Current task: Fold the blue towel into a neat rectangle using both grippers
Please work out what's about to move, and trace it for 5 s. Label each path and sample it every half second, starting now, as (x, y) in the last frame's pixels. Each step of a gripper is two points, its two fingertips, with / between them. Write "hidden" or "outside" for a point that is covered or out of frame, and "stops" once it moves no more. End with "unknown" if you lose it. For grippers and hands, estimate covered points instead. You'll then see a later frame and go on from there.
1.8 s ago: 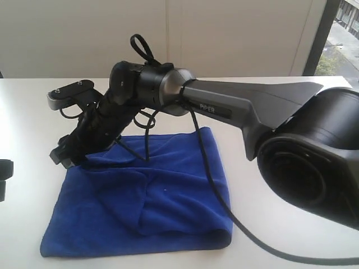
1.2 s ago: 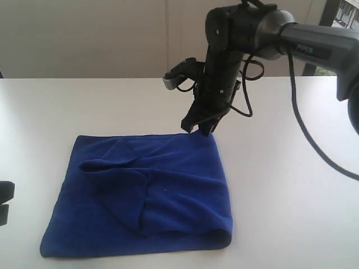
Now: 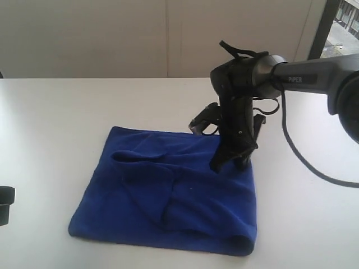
blue towel: (171, 192) (206, 200) (203, 215) (191, 217) (179, 214) (181, 213) stops
robot's left gripper: (4, 169)/(6, 168) (4, 169)/(6, 168) (4, 169)/(6, 169) (4, 169)/(6, 169) (5, 173)/(8, 173) (6, 175)/(8, 175) (19, 119)/(21, 119) (91, 140)/(92, 142) (136, 125)/(137, 127) (135, 112)/(146, 128) (148, 137)/(164, 160)
robot's right gripper: (241, 168)/(241, 168) (285, 206)/(285, 206) (276, 263)/(276, 263) outside outside outside (199, 185)/(199, 185) (223, 142)/(223, 142) (261, 129)/(262, 129) (235, 195)/(235, 195) (218, 194)/(218, 194)

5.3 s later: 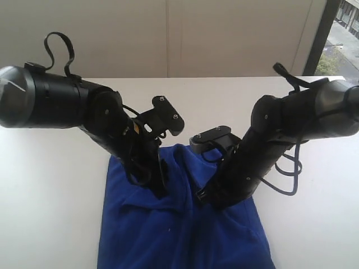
robot's left gripper: (162, 146)/(180, 165) (186, 167)/(202, 189) (183, 172)/(199, 195) (181, 166)/(198, 189) (183, 171)/(200, 193) (186, 176)/(198, 193) (192, 173)/(194, 175) (157, 146)/(158, 148) (141, 136)/(143, 137) (134, 134)/(136, 136) (128, 132)/(129, 133)
robot's right gripper: (215, 205)/(215, 205) (218, 208)/(218, 208) (219, 206)/(220, 206) (233, 195)/(234, 195) (243, 218)/(243, 218) stops

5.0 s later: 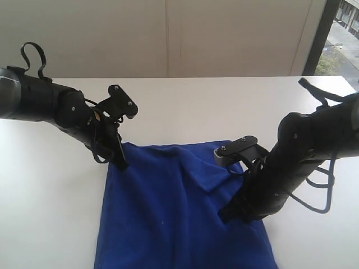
robot's left gripper: (128, 132)/(129, 133) (130, 134)/(131, 135) (124, 121)/(137, 132) (110, 116)/(117, 119) (145, 207)/(147, 209) (124, 249)/(125, 251) stops
robot's right gripper: (242, 216)/(242, 216) (242, 216)/(242, 216) (242, 215)/(242, 215) (237, 183)/(241, 181) (226, 157)/(239, 148) (204, 181)/(214, 165) (201, 190)/(207, 171) (201, 182)/(205, 171) (198, 186)/(205, 169) (198, 185)/(204, 171) (204, 182)/(208, 173)

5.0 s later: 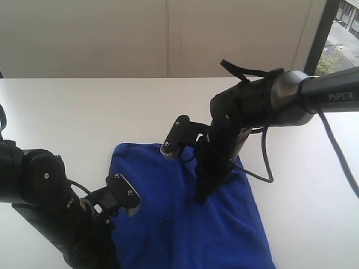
robot's left gripper: (124, 249)/(125, 250) (124, 249)/(125, 250) (124, 249)/(125, 250) (124, 249)/(125, 250) (124, 249)/(126, 250) (124, 249)/(125, 251) (124, 250)/(125, 251) (124, 250)/(125, 251) (126, 238)/(128, 240) (102, 158)/(104, 159) (98, 197)/(120, 191)
robot's right gripper: (204, 182)/(208, 173) (205, 192)/(212, 177) (205, 194)/(208, 187) (209, 179)/(209, 179) (220, 149)/(220, 149) (223, 146)/(223, 146) (226, 142)/(226, 142) (236, 147)/(241, 128) (259, 104)/(264, 95) (221, 137)/(221, 137) (211, 185)/(211, 185)

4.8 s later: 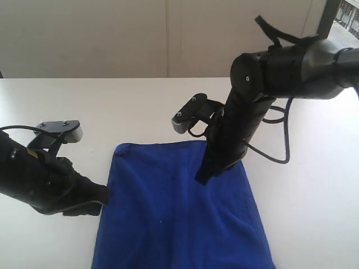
robot's left gripper: (93, 186)/(107, 184) (104, 196)/(122, 191) (103, 198)/(121, 192) (103, 202)/(120, 197) (105, 203)/(122, 197) (108, 200)/(125, 195) (114, 196)/(119, 195) (115, 196)/(117, 196) (107, 196)/(109, 195) (104, 198)/(114, 195) (110, 195)/(125, 191)
robot's right gripper: (212, 169)/(212, 169) (211, 191)/(211, 191) (211, 196)/(211, 196) stops

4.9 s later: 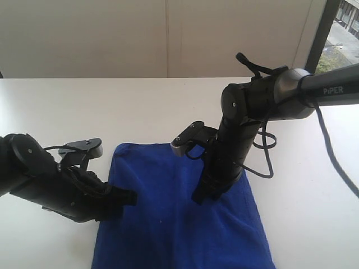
robot's left gripper: (110, 197)/(124, 193) (110, 196)/(124, 192) (114, 197)/(128, 192) (116, 194)/(130, 190) (120, 191)/(122, 191) (121, 191)/(123, 191) (114, 205)/(134, 203) (95, 243)/(119, 238) (95, 257)/(119, 250) (97, 259)/(121, 251) outside/(118, 262)

